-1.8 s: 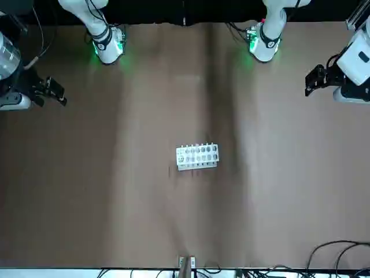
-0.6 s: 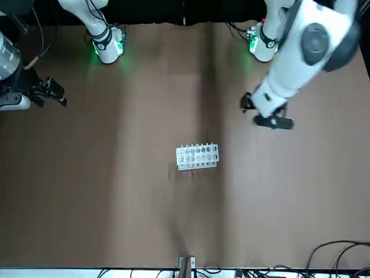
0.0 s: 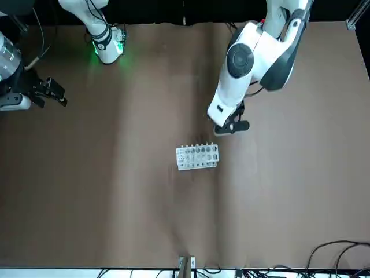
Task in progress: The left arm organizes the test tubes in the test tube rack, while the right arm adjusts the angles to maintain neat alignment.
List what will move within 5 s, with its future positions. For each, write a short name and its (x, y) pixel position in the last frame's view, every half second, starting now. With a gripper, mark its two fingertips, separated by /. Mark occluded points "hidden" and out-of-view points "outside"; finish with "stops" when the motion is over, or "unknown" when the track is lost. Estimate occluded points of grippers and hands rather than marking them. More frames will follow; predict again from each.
right gripper: (209, 119)/(213, 125) (200, 129)/(204, 136) (192, 138)/(197, 145) (193, 142)/(199, 148) (193, 143)/(200, 148) stops

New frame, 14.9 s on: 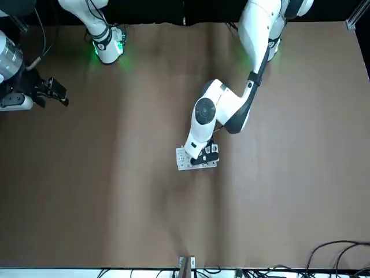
right gripper: (197, 148)/(199, 151) (197, 148)/(199, 150) (197, 148)/(199, 150) (197, 147)/(199, 150) (195, 146)/(198, 149) (194, 145)/(197, 148) (191, 139)/(194, 142) (190, 134)/(192, 137) (192, 137)/(194, 140) (192, 142)/(195, 145) (192, 145)/(195, 149)

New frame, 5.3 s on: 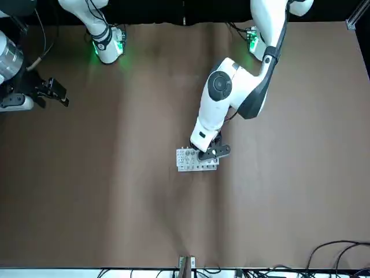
left gripper: (67, 107)/(69, 102) (67, 107)/(69, 102) (67, 107)/(69, 102) (67, 107)/(69, 102) (68, 107)/(69, 102) (69, 107)/(71, 102) (81, 110)/(82, 105) (119, 120)/(121, 114) (151, 132)/(154, 126) (170, 147)/(173, 142) (177, 153)/(180, 147)
right gripper: (191, 145)/(194, 149) (191, 145)/(194, 149) (191, 145)/(194, 150) (190, 145)/(195, 150) (191, 146)/(196, 151) (195, 147)/(198, 154) (213, 141)/(214, 147) (266, 112)/(268, 118) (295, 94)/(296, 100) (297, 90)/(299, 96) (296, 90)/(298, 96)

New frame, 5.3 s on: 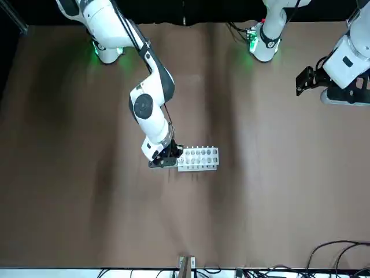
left gripper: (180, 156)/(183, 151) (184, 154)/(188, 149) (188, 152)/(191, 147) (190, 149)/(193, 146) (192, 148)/(193, 146) (192, 148)/(194, 145) (192, 147)/(194, 144) (171, 147)/(175, 141) (142, 142)/(146, 134) (111, 126)/(114, 119) (80, 110)/(82, 104)

